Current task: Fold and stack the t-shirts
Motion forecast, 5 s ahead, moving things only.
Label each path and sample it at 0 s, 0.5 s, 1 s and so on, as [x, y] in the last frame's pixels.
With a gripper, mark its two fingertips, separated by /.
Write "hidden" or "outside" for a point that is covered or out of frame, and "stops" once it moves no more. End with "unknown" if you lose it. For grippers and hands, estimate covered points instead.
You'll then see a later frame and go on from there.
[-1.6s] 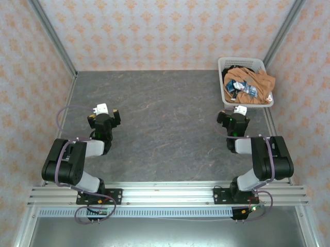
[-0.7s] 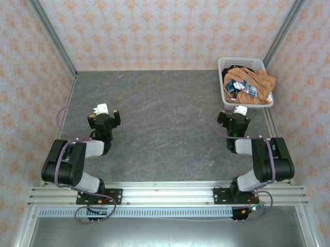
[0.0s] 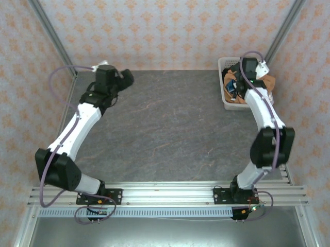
orange printed t-shirt: [248, 86] [246, 82] [243, 78] [241, 74] [182, 86] [142, 123] [138, 122] [138, 122] [147, 118] [184, 104] [177, 106]
robot's left gripper: [111, 83]/[128, 75] [143, 99]/[159, 95] [141, 98]/[155, 94] [137, 99]/[151, 96] [110, 101]/[126, 95] [117, 118]/[133, 114] [159, 125]/[173, 127] [160, 126]/[167, 128] [169, 117]/[169, 117] [194, 64]/[194, 64] [133, 90]/[134, 90]
robot's right gripper: [237, 68]/[251, 81] [240, 80]/[249, 94] [243, 83]/[243, 83] [243, 40]/[243, 40] [166, 57]/[167, 57] [162, 104]/[174, 103] [199, 102]/[210, 107] [206, 102]/[216, 107] [209, 105]/[218, 109] [226, 98]/[234, 103] [224, 101]/[233, 106]

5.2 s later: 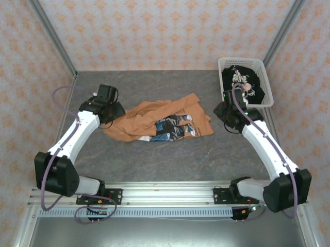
robot's left gripper: [112, 115]/[121, 111] [143, 128]/[153, 123] [147, 131]/[154, 130] [146, 132]/[151, 131] [147, 135]/[154, 134] [148, 134]/[148, 134] [130, 125]/[130, 125] [121, 131]/[121, 131] stops
robot's right gripper: [217, 111]/[224, 115] [204, 118]/[212, 122] [201, 113]/[209, 117] [200, 112]/[208, 115] [200, 111]/[208, 115] [200, 111]/[208, 115] [196, 101]/[204, 105] [193, 103]/[199, 106] [189, 102]/[194, 105] [187, 103]/[192, 106] [191, 103]/[191, 103]

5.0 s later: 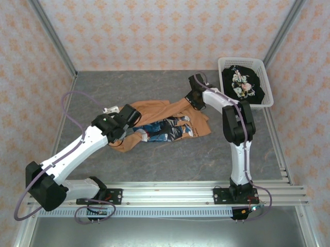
orange printed t-shirt: [160, 122] [160, 126] [161, 130] [161, 133] [160, 132] [160, 130] [164, 118] [158, 99] [153, 91] [150, 41] [165, 81]
robot's left gripper: [121, 130]/[121, 130] [121, 123]/[121, 123] [123, 131]/[123, 131] [127, 141]/[128, 141] [128, 141]/[128, 141] [127, 141]/[127, 141] [113, 99]/[113, 99] [79, 83]/[79, 83] [88, 42]/[88, 42] [74, 11]/[74, 11] [126, 108]/[128, 107]
robot's right gripper: [191, 102]/[191, 102] [200, 97]/[200, 97] [214, 150]/[215, 151] [213, 158]/[220, 163] [209, 156]/[213, 161] [209, 162]/[210, 163] [207, 88]/[207, 88] [226, 70]/[226, 70] [204, 38]/[204, 38] [219, 6]/[219, 6] [219, 98]/[219, 98]

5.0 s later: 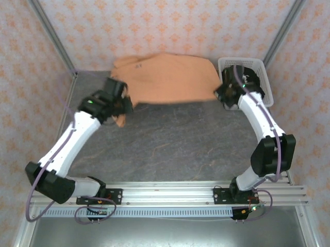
orange printed t-shirt: [165, 81] [167, 91] [168, 101] [170, 112] [154, 115] [144, 116] [154, 113] [161, 110] stops
robot's left gripper: [126, 106]/[127, 105] [112, 135]/[123, 130] [125, 146]/[132, 144] [125, 149]/[125, 149] [96, 116]/[96, 116] [54, 58]/[54, 58] [118, 45]/[128, 38] [117, 84]/[129, 77] [117, 142]/[121, 139] [123, 161]/[130, 156] [129, 164]/[134, 160]
robot's right gripper: [219, 96]/[219, 96] [221, 133]/[221, 133] [222, 137]/[222, 137] [221, 135]/[221, 135] [220, 101]/[220, 101] [238, 71]/[238, 71] [204, 59]/[211, 64] [202, 89]/[210, 94] [207, 127]/[213, 131] [210, 137]/[218, 141] [213, 137]/[221, 142]

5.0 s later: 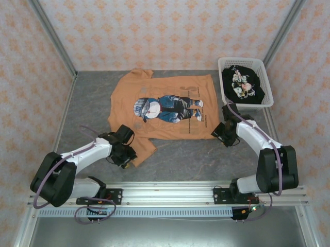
orange printed t-shirt: [161, 110] [161, 112] [160, 114] [160, 115] [160, 115] [160, 116] [164, 122] [167, 122] [169, 120] [167, 117] [167, 115]
robot's left gripper: [129, 164]/[134, 160] [130, 166]/[130, 166] [126, 169]/[126, 169] [125, 170]/[126, 170] [125, 170]/[125, 170] [126, 168]/[127, 168] [128, 171]/[128, 171] [130, 156]/[130, 156] [137, 127]/[137, 127] [133, 117]/[133, 117] [130, 111]/[130, 111]
robot's right gripper: [213, 137]/[221, 142] [215, 138]/[220, 141] [218, 140]/[221, 142] [218, 134]/[223, 137] [218, 139]/[223, 143] [219, 140]/[219, 140] [223, 147]/[223, 147] [226, 157]/[226, 157] [225, 145]/[225, 145] [226, 138]/[226, 138] [226, 131]/[226, 131]

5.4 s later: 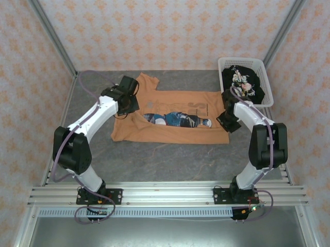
orange printed t-shirt: [167, 115] [167, 115] [167, 114] [167, 114] [167, 114] [167, 114] [167, 114] [167, 115] [162, 123] [159, 130] [159, 130]
robot's left gripper: [130, 109]/[130, 109] [132, 107]/[132, 107] [130, 106]/[130, 106] [114, 115]/[126, 111] [110, 144]/[119, 137] [109, 140]/[113, 134] [111, 140]/[113, 136] [111, 138]/[111, 138] [102, 143]/[102, 143] [92, 158]/[97, 152] [112, 143]/[119, 135]
robot's right gripper: [224, 129]/[224, 129] [224, 128]/[224, 128] [224, 125]/[224, 125] [221, 120]/[230, 126] [223, 140]/[231, 145] [222, 139]/[228, 144] [221, 141]/[228, 145] [224, 141]/[224, 141] [222, 147]/[222, 147] [218, 155]/[222, 158] [213, 140]/[220, 144]

